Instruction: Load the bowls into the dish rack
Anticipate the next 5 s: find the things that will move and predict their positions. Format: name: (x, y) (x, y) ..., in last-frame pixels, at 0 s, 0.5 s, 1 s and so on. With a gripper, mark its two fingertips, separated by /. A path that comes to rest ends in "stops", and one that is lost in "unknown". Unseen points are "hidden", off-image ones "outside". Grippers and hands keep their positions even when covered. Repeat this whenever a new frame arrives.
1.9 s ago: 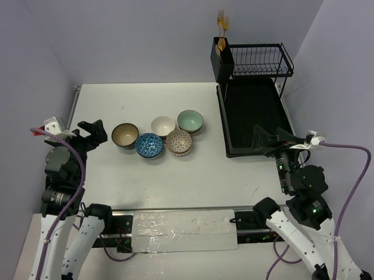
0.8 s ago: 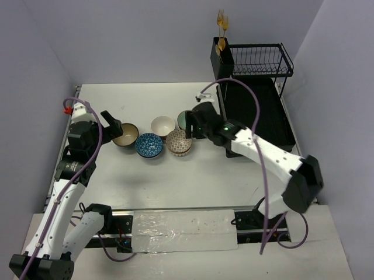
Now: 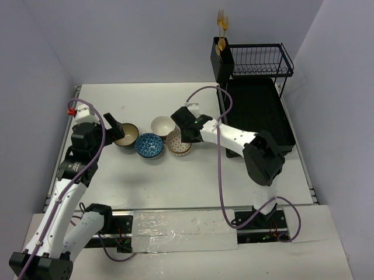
brown lattice-patterned bowl: (179, 142) (178, 141) (179, 141) (193, 115) (235, 104) (242, 106) (244, 108) (244, 110) (238, 110) stops
robot's right gripper: (187, 139)/(194, 139) (190, 140)/(193, 140) (190, 138)/(191, 138) (204, 114)/(205, 114) (246, 102)/(247, 102) (247, 102)/(248, 102) (247, 104)/(247, 104) (245, 105)/(246, 105) (238, 106)/(239, 106) (227, 109)/(236, 104) (222, 106)/(237, 102)

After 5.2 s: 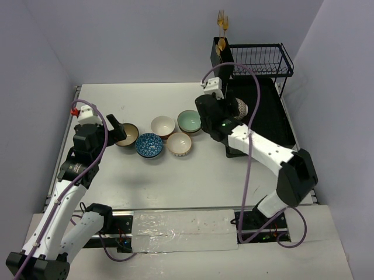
cream bowl with dark stripes: (179, 145) (179, 145) (179, 145) (179, 145) (181, 146) (199, 136) (227, 120) (256, 104) (263, 101) (261, 104) (259, 107)
robot's right gripper: (219, 105)/(237, 103) (191, 128)/(209, 127) (183, 138)/(199, 140) (186, 144)/(196, 146) (192, 144)/(192, 144) (208, 131)/(208, 131) (264, 114)/(264, 114) (273, 101)/(273, 101) (268, 99)/(268, 99) (265, 104)/(265, 104) (263, 104)/(263, 104)

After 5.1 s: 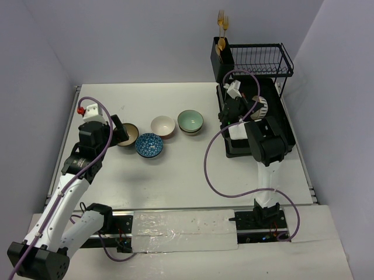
cream bowl with dark stripes: (258, 108) (256, 108) (254, 108) (253, 107) (254, 108) (258, 111) (259, 114) (251, 121) (243, 127) (238, 129) (241, 128)
robot's left gripper: (105, 134)/(125, 128) (105, 134)/(125, 128) (105, 134)/(125, 128) (104, 134)/(125, 127) (104, 134)/(125, 127) (104, 133)/(125, 127) (104, 133)/(125, 127) (104, 134)/(125, 127) (105, 132)/(125, 126) (104, 117)/(125, 110) (104, 104)/(124, 97)
robot's right gripper: (263, 104)/(263, 104) (260, 105)/(260, 104) (258, 104)/(258, 104) (256, 103)/(256, 103) (257, 104)/(257, 104) (261, 106)/(261, 106) (263, 109)/(264, 109) (249, 114)/(249, 114) (245, 120)/(245, 120) (238, 123)/(238, 123) (243, 121)/(243, 121)

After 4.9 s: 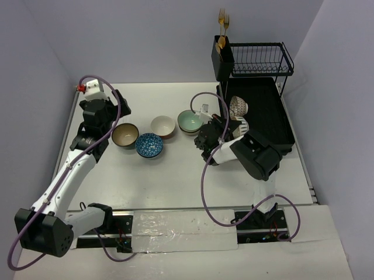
robot's left gripper: (104, 107)/(125, 100) (102, 103)/(123, 96) (102, 103)/(122, 96) (102, 103)/(122, 96) (101, 102)/(122, 96) (101, 104)/(122, 98) (100, 109)/(122, 102) (84, 121)/(106, 112) (73, 131)/(95, 120) (78, 129)/(100, 118) (88, 124)/(108, 115)
robot's right gripper: (241, 121)/(241, 121) (246, 121)/(246, 121) (246, 120)/(246, 120) (245, 122)/(245, 122) (237, 126)/(239, 121) (231, 123)/(236, 116) (213, 123)/(219, 116) (177, 106)/(185, 100) (184, 82)/(195, 78) (209, 66)/(227, 64) (244, 69)/(275, 73)

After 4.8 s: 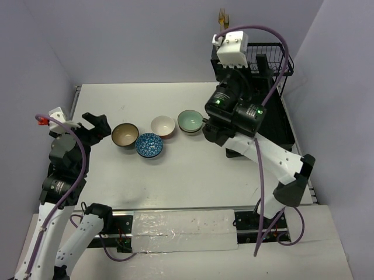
blue geometric-patterned bowl: (149, 145) (149, 145) (149, 145) (149, 145) (149, 145) (149, 145) (162, 151) (173, 154) (182, 155) stops
blue and white floral bowl: (150, 147) (150, 147) (150, 147) (150, 147) (150, 147) (149, 147) (162, 153) (173, 156) (182, 156) stops
robot's left gripper: (83, 125)/(104, 115) (89, 124)/(109, 115) (94, 127)/(114, 118) (98, 132)/(118, 124) (98, 134)/(119, 126) (99, 134)/(119, 126) (99, 134)/(119, 126) stops
robot's right gripper: (242, 69)/(271, 70) (260, 44)/(295, 54) (175, 98)/(199, 92) (161, 140)/(177, 138) (159, 147)/(169, 146) (160, 144)/(164, 144) (173, 149)/(175, 149) (192, 154)/(193, 154) (192, 153)/(199, 150) (184, 144)/(189, 140) (181, 146)/(186, 141)

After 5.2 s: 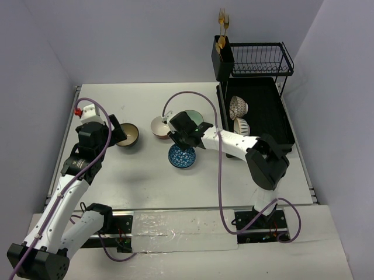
blue geometric-patterned bowl: (182, 155) (182, 155) (181, 155) (181, 154) (182, 154) (194, 127) (251, 100) (262, 99) (259, 104) stops
robot's right gripper: (180, 146)/(185, 141) (181, 146)/(185, 142) (190, 146)/(191, 146) (192, 150)/(196, 148) (193, 147)/(194, 146) (203, 128)/(204, 128) (270, 93)/(271, 93) (272, 96)/(273, 96) (267, 101)/(268, 101) (265, 103)/(266, 103) (263, 102)/(264, 102)

